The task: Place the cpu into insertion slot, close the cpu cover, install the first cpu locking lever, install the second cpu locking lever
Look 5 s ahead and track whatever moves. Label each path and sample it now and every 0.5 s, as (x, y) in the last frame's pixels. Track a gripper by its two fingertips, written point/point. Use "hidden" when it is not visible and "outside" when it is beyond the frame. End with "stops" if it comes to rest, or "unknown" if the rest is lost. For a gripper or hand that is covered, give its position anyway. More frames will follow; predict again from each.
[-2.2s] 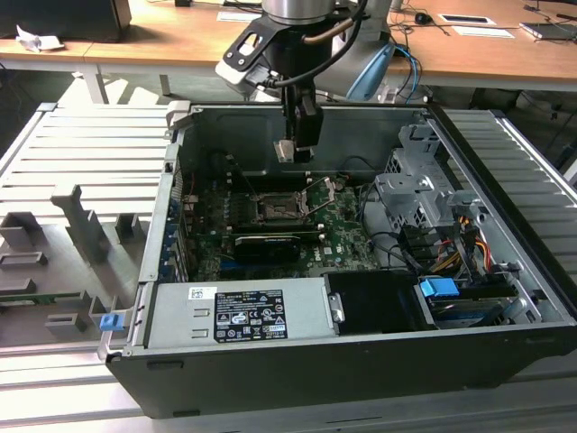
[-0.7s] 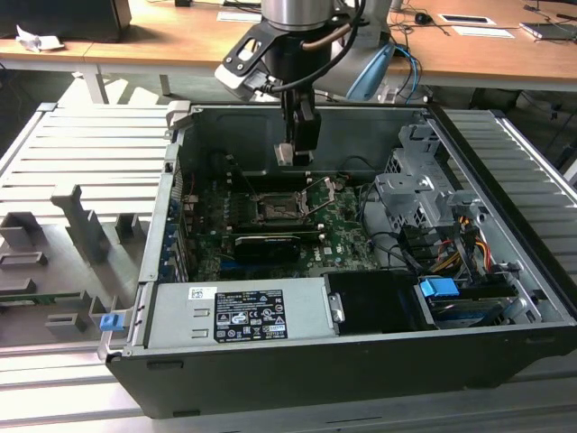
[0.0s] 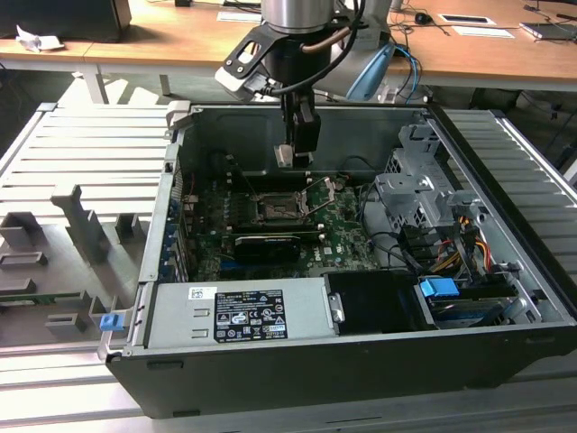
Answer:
silver square CPU: (291, 155) (291, 156) (290, 157) (290, 158) (290, 160) (290, 161) (290, 161) (290, 164) (289, 169) stops
gripper: (300, 170)/(294, 150) (300, 171)/(294, 151) (300, 172)/(294, 152) (299, 173)/(293, 153) (299, 174)/(293, 154) (299, 175)/(293, 155) (299, 176)/(293, 156) (297, 179)/(293, 160) (297, 183)/(292, 163) stops

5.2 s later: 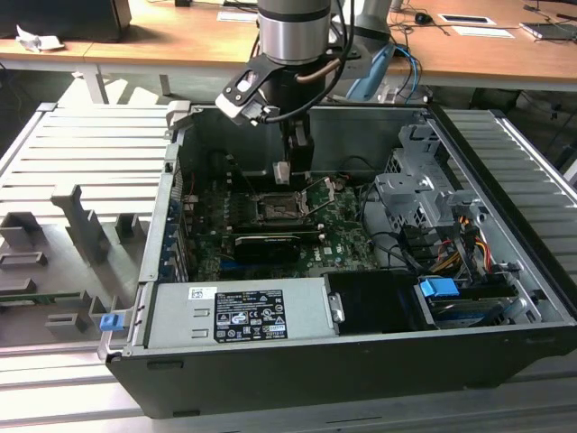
silver square CPU: (288, 172) (288, 177) (287, 181) (286, 185) (284, 189) (283, 192) (282, 195) (281, 198) (280, 201) stops
gripper: (296, 187)/(292, 167) (296, 191)/(291, 171) (295, 195)/(290, 176) (294, 200)/(290, 181) (293, 205)/(289, 185) (289, 208)/(285, 189) (287, 208)/(283, 190) (285, 211)/(281, 192) (284, 213)/(281, 195) (283, 216)/(281, 198) (282, 219)/(280, 200)

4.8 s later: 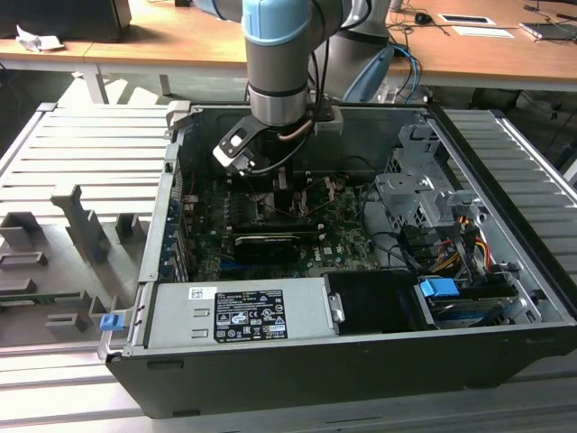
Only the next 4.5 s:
gripper: (282, 218)/(280, 199) (283, 219)/(281, 200) (283, 219)/(281, 201) (283, 220)/(281, 201) (283, 221)/(281, 199) (283, 218)/(281, 197) (283, 212)/(282, 201) (282, 205)/(282, 205) stops

